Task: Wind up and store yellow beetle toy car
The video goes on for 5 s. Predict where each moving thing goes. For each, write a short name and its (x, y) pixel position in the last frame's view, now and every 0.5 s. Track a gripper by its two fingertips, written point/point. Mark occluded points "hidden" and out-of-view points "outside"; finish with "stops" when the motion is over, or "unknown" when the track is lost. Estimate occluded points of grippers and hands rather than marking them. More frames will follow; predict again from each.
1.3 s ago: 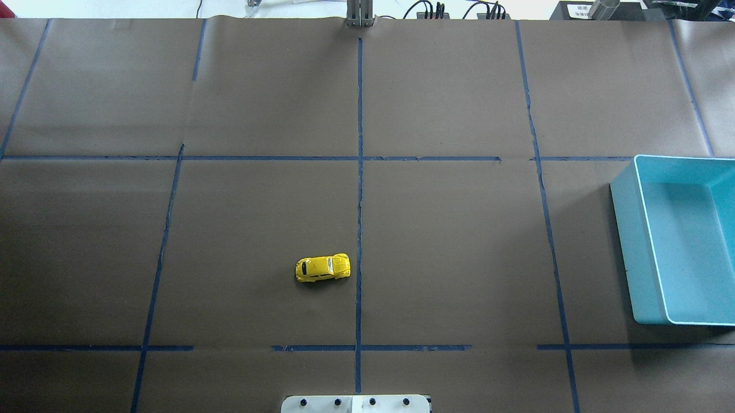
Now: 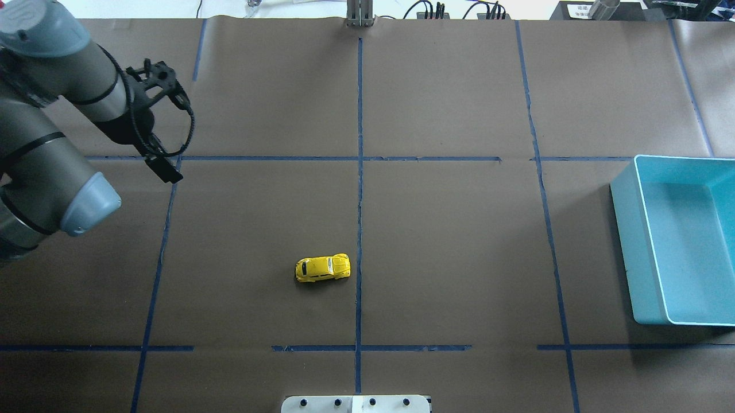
robot's left gripper: (157, 145)/(177, 177) (244, 156)/(259, 192) (320, 193)/(332, 234) (336, 212)/(346, 255) (334, 217)/(338, 262) (332, 234)/(335, 277) (335, 244)/(339, 286) (336, 246)/(339, 286) (337, 254)/(339, 279) (348, 241)/(348, 264) (362, 217)/(363, 239)

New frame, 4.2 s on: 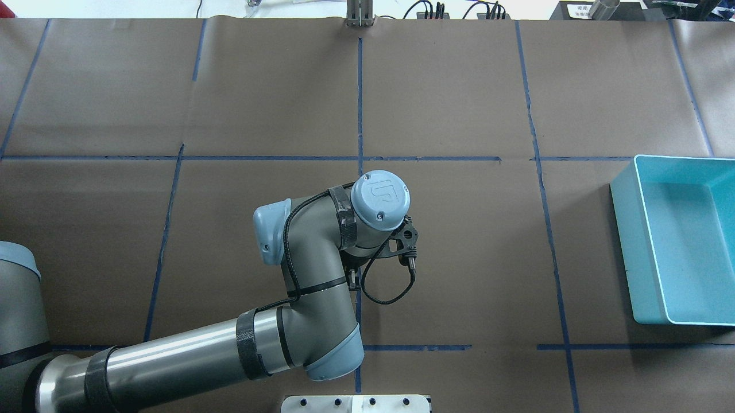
yellow beetle toy car: hidden hidden hidden (370, 225) (372, 226) (372, 224) (370, 224) (367, 225) (358, 228) (354, 229) (330, 232)
robot's left gripper: (339, 254)/(341, 277) (353, 233)/(353, 256) (368, 213)/(369, 235) (383, 216)/(383, 238) (386, 217)/(386, 239) (383, 211)/(383, 232) (383, 212)/(383, 234) (378, 214)/(378, 236) (372, 217)/(372, 239) (360, 220)/(359, 241) (345, 221)/(345, 242)

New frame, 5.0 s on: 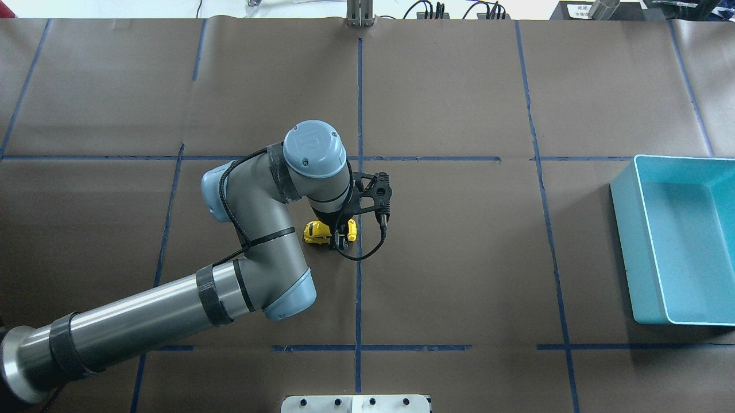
yellow beetle toy car: (330, 232) (320, 229) (311, 231) (305, 232) (305, 233) (412, 233) (519, 234) (590, 234) stops
robot's left gripper: (345, 221)/(345, 242) (335, 219)/(334, 241) (325, 221)/(323, 242) (321, 222)/(319, 244) (321, 217)/(318, 250) (315, 211)/(313, 251) (289, 205)/(289, 244) (250, 172)/(255, 210) (196, 144)/(204, 181) (90, 124)/(106, 158) outside

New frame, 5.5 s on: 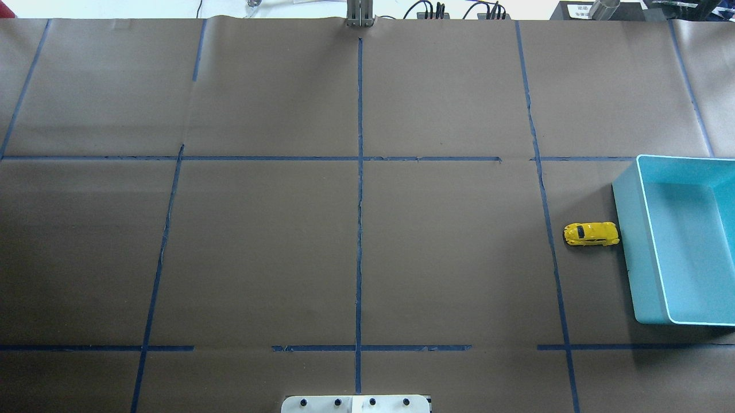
robot's right gripper: outside outside outside outside outside outside outside (717, 181)/outside (635, 217)/(648, 175) (615, 243)/(618, 199) (602, 252)/(601, 210)

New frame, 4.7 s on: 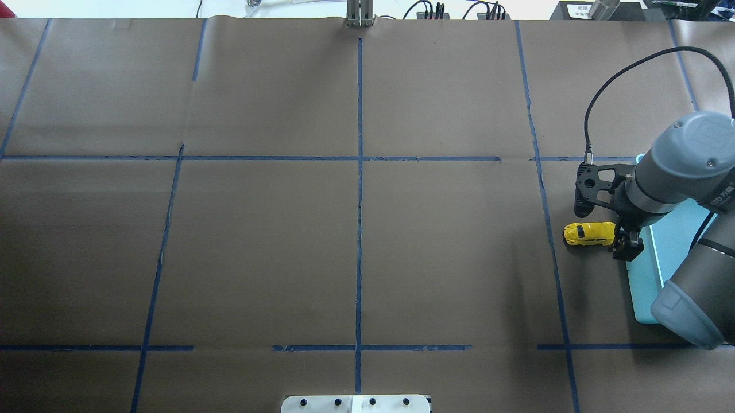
yellow beetle toy car: (590, 234) (590, 234) (590, 234) (590, 234) (590, 230) (618, 224) (686, 224) (690, 228) (695, 233) (696, 237) (690, 237)
robot's right gripper: (611, 249)/(611, 205) (599, 251)/(598, 210) (597, 250)/(596, 210) (597, 247)/(597, 215) (593, 238)/(593, 218) (615, 231)/(615, 208) (691, 230)/(688, 207) (719, 241)/(714, 219) (718, 244)/(713, 223) (708, 242)/(705, 222) (700, 243)/(697, 224)

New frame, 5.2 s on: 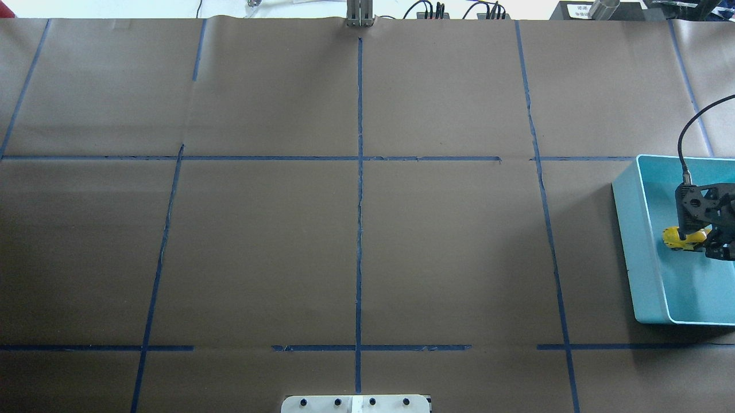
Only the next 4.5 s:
robot's right gripper: (699, 244)/(696, 224) (696, 245)/(693, 223) (693, 249)/(688, 216) outside outside outside outside outside outside outside

